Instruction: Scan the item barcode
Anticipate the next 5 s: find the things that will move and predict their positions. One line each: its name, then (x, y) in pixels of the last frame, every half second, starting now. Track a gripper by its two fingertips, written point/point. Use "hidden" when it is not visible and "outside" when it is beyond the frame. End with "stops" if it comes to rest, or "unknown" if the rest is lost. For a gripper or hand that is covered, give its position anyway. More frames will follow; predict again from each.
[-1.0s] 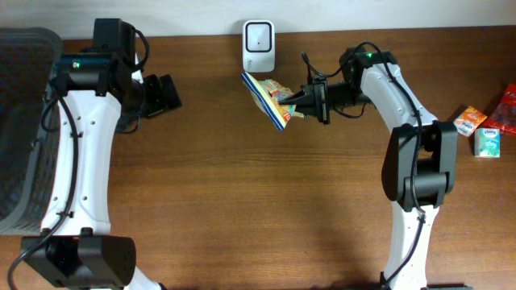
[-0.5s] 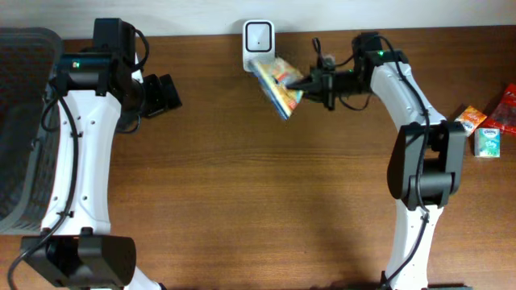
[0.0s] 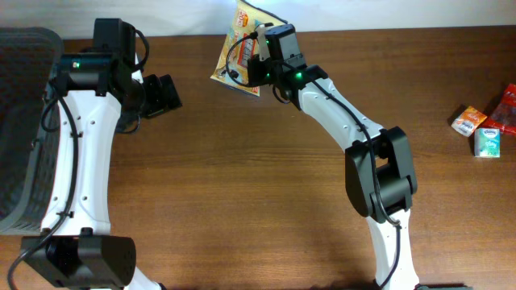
yellow snack bag: (246, 48) (393, 78) (478, 112) stops
robot's left gripper: (134, 121)/(175, 103) (134, 121)/(175, 103) (134, 120)/(175, 103) (134, 121)/(175, 103) (134, 120)/(175, 103) (134, 121)/(175, 103) (134, 121)/(175, 103) (134, 121)/(175, 103) (143, 136)/(189, 133) (130, 181)/(174, 179) (131, 184)/(175, 183)
robot's right gripper: (250, 60)/(250, 60) (356, 53)/(356, 53) (483, 110)/(498, 145) (396, 191)/(434, 213) (338, 187)/(374, 169) (352, 179)/(395, 169) (367, 175)/(410, 174) stops

